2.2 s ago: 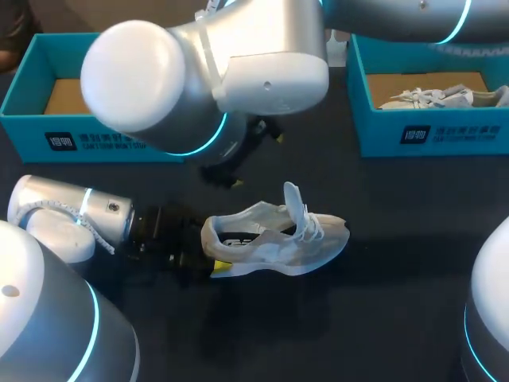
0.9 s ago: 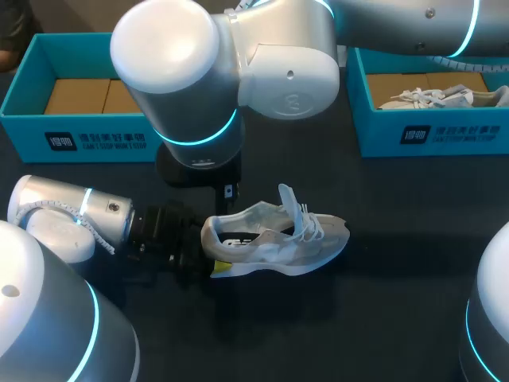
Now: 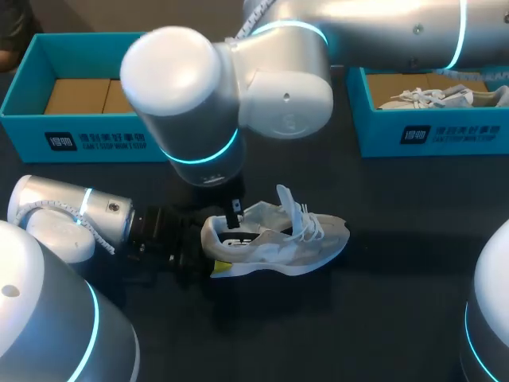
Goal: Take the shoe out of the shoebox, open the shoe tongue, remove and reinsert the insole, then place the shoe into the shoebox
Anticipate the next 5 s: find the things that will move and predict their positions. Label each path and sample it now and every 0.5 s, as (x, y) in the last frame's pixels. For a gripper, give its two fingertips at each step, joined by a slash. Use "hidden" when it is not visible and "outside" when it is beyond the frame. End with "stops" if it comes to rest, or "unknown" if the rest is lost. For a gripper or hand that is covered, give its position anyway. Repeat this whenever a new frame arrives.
black insole with white logo: (275, 246) (275, 246) (275, 246) (275, 246) (275, 246) (275, 246) (277, 247) (277, 240) (271, 230) (258, 225) (252, 228)
robot's right gripper: (237, 211)/(237, 211) (249, 222)/(249, 222) (257, 229)/(257, 229) (260, 240)/(260, 240) (263, 240)/(260, 228) (259, 245)/(256, 232) (258, 248)/(257, 247) (271, 227)/(271, 227) (261, 207)/(261, 207) (242, 201)/(242, 201) (233, 208)/(233, 207)

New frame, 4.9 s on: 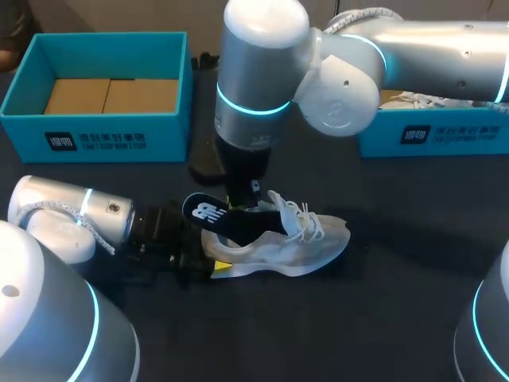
black insole with white logo: (252, 228) (250, 228) (250, 228) (250, 228) (250, 228) (250, 228) (249, 228) (249, 228) (248, 228) (246, 223) (236, 205)
robot's right gripper: (234, 208)/(234, 208) (237, 217)/(229, 196) (247, 220)/(235, 184) (239, 223)/(233, 189) (237, 221)/(232, 192) (235, 229)/(225, 205) (231, 229)/(220, 212) (223, 229)/(215, 220) (221, 230)/(215, 224) (221, 225)/(221, 225) (207, 196)/(206, 196)

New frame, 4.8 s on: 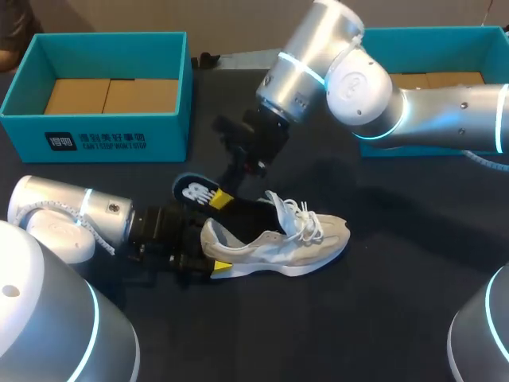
black insole with white logo: (240, 216) (229, 188) (220, 166) (221, 167) (211, 147) (203, 120) (207, 105) (214, 96) (222, 86) (237, 87) (256, 93)
robot's right gripper: (215, 209)/(214, 208) (198, 174)/(198, 173) (194, 148)/(194, 147) (194, 150)/(194, 148) (184, 128)/(184, 127) (179, 87)/(179, 86) (184, 90)/(184, 89) (201, 59)/(201, 59) (208, 45)/(208, 44) (219, 41)/(219, 41) (245, 55)/(245, 54)

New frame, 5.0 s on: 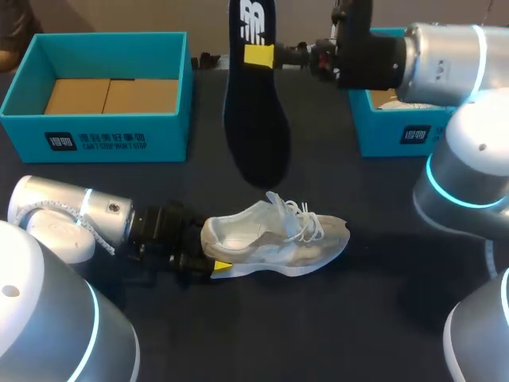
black insole with white logo: (256, 93) (286, 95) (297, 112) (308, 129) (308, 136) (306, 140) (304, 144) stops
robot's left gripper: (233, 235)/(231, 266) (233, 235)/(231, 266) (233, 235)/(231, 266) (233, 235)/(231, 266) (233, 235)/(231, 266) (233, 235)/(231, 266) (233, 235)/(231, 266) (224, 230)/(220, 265) (220, 225)/(217, 260) (222, 219)/(218, 255) (218, 214)/(217, 250)
robot's right gripper: (245, 55)/(245, 54) (270, 53)/(269, 53) (288, 63)/(288, 63) (295, 86)/(295, 86) (293, 101)/(293, 101) stops

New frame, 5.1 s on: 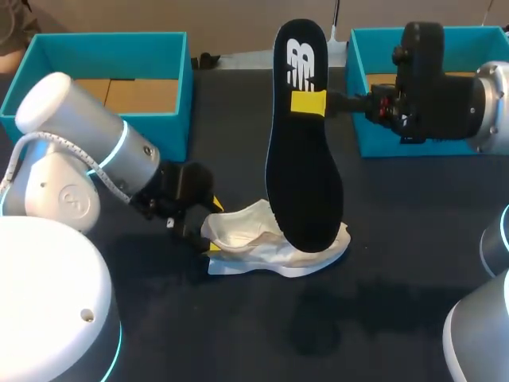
robot's left gripper: (218, 214)/(217, 249) (217, 213)/(216, 251) (220, 203)/(220, 240) (219, 202)/(219, 239) (219, 202)/(219, 240) (221, 203)/(221, 241) (239, 191)/(239, 227) (257, 194)/(259, 227) (261, 202)/(263, 233) (262, 215)/(263, 229) (260, 224)/(260, 225)

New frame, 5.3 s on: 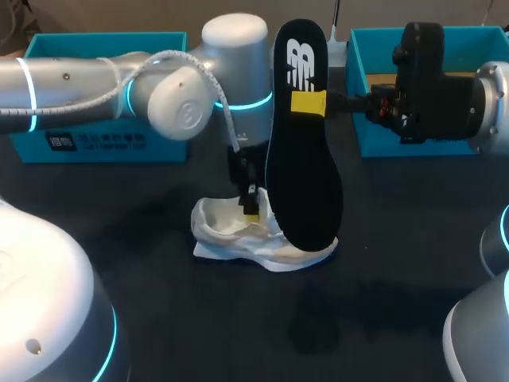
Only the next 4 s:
white and beige sneaker: (264, 232) (252, 221) (245, 210) (241, 200) (243, 196) (261, 205) (280, 219) (283, 234) (282, 239)
robot's left gripper: (253, 220)/(253, 221) (248, 209)/(248, 209) (246, 198)/(245, 199) (254, 194)/(252, 193) (254, 193)/(253, 192) (272, 197)/(270, 196) (293, 208)/(292, 207) (292, 223)/(291, 223) (295, 233)/(290, 231)

